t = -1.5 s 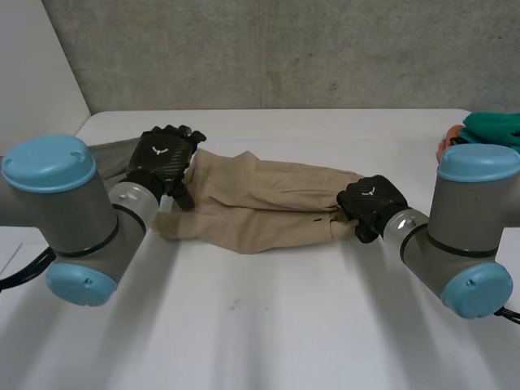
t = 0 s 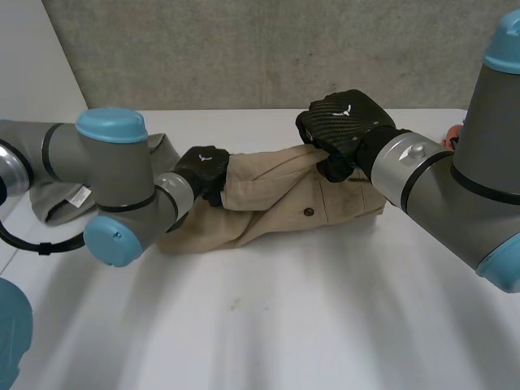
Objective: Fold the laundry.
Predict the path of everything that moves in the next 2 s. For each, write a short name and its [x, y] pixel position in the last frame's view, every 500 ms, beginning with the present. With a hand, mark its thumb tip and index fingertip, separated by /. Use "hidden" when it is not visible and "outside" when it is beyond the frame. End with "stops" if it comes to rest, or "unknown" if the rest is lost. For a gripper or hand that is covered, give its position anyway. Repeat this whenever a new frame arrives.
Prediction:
tan shorts: [266, 199] [244, 117] [242, 176] [242, 195] [241, 195]
left black-gloved robot hand: [218, 203]/[227, 180] [185, 118]/[189, 96] [173, 203]/[189, 152] [188, 227]/[205, 188] [205, 226]/[219, 206]
right black-gloved robot hand: [322, 167]/[310, 144] [332, 98]/[325, 71] [334, 198]/[326, 180] [337, 220]/[329, 205] [340, 214]/[331, 198]

